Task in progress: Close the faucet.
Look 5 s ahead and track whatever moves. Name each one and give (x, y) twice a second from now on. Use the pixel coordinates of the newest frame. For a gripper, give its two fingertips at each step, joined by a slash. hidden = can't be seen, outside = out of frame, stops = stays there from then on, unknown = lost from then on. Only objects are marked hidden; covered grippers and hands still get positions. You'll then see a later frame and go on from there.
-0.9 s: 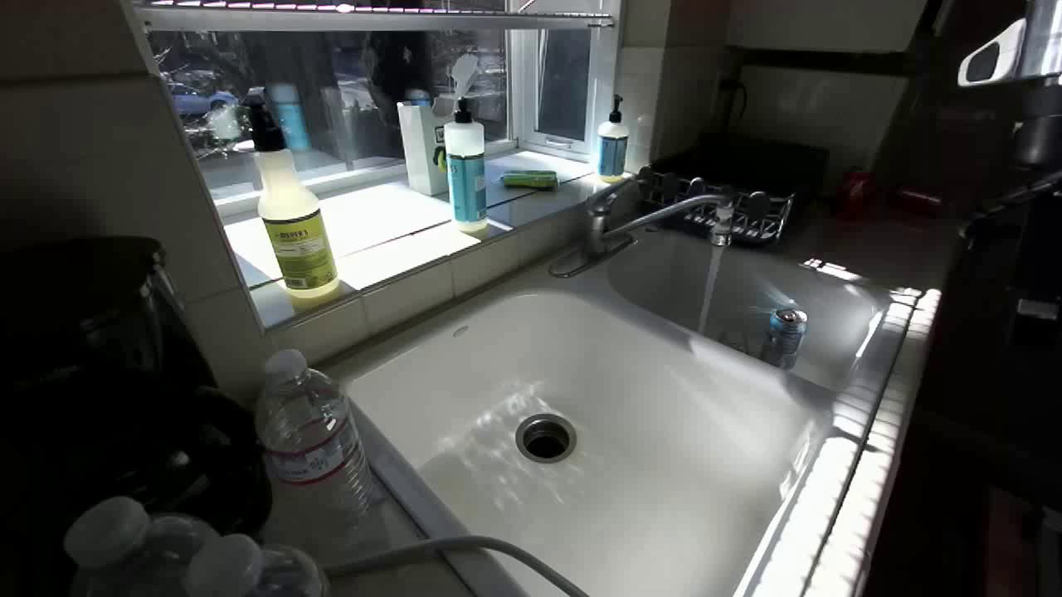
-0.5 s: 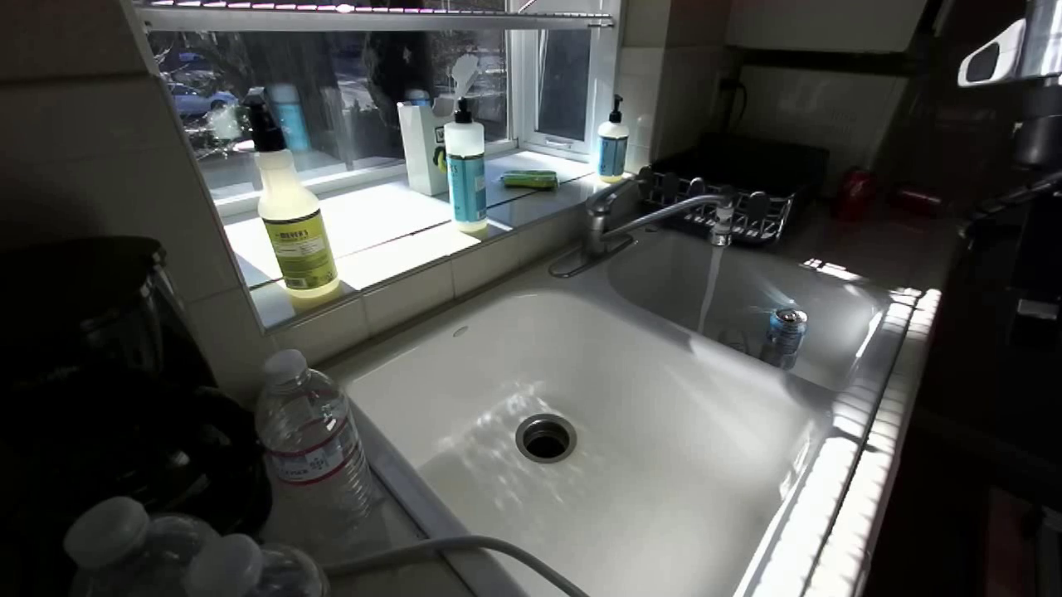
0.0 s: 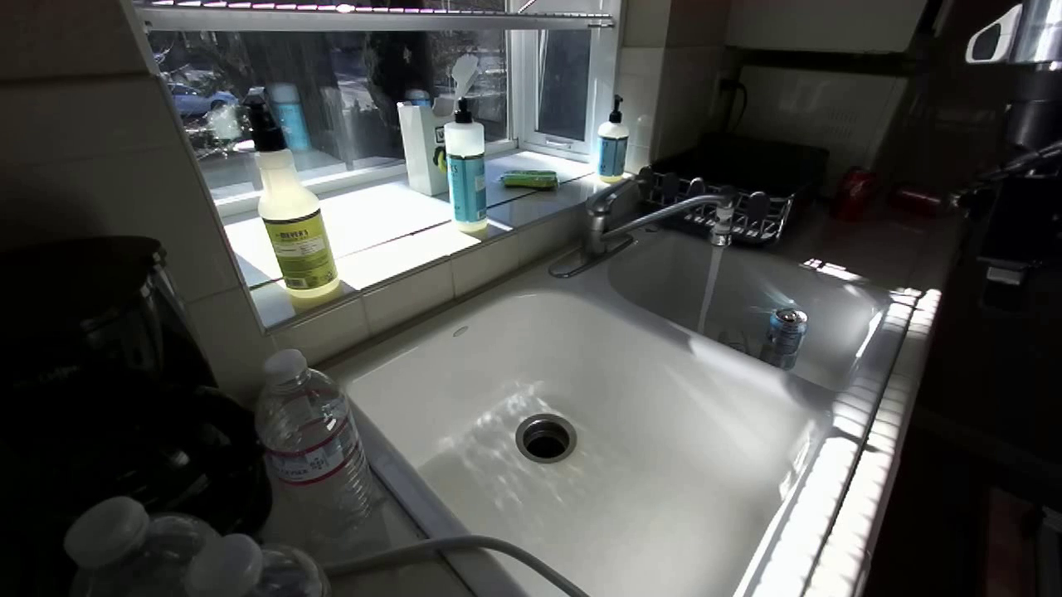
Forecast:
black robot gripper: (996, 310)/(1011, 294) (887, 156)/(922, 152) (832, 126)/(875, 119) (782, 105)/(831, 95) (728, 95)/(780, 83) (662, 116)/(710, 108) (639, 129)/(685, 121) (642, 132)/(688, 124) (632, 151)/(664, 144) (630, 161)/(642, 158) (626, 169)/(634, 168)

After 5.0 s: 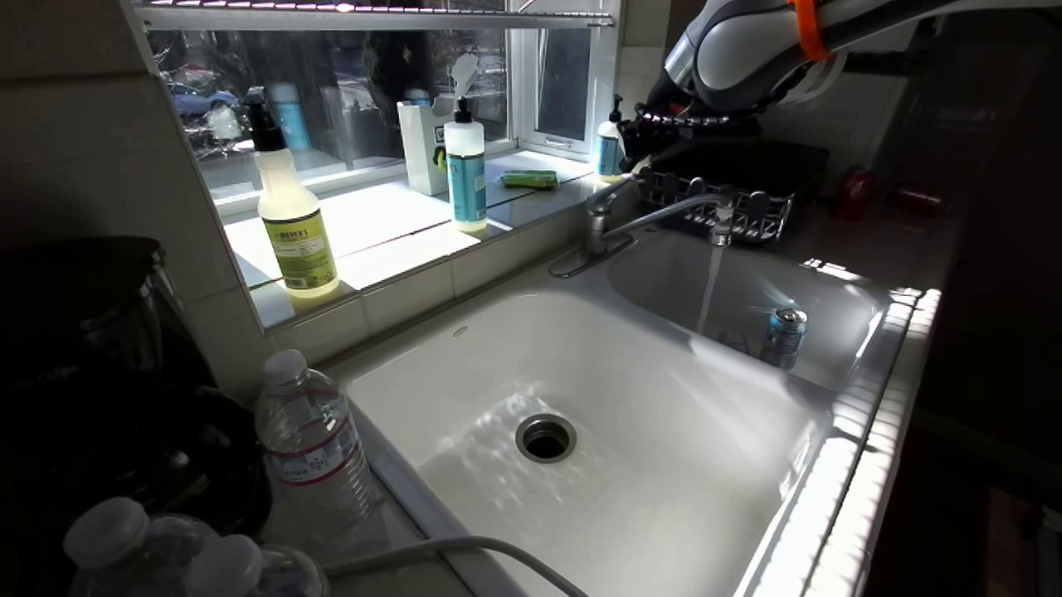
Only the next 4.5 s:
black robot gripper: (626, 169)/(634, 168) (631, 176)/(640, 176) (637, 184)/(646, 184) (643, 192)/(651, 192) (643, 193)/(651, 193) (643, 188)/(651, 188) (654, 177)/(664, 178) (678, 165)/(704, 166) (711, 144)/(753, 143) (744, 124)/(803, 119)

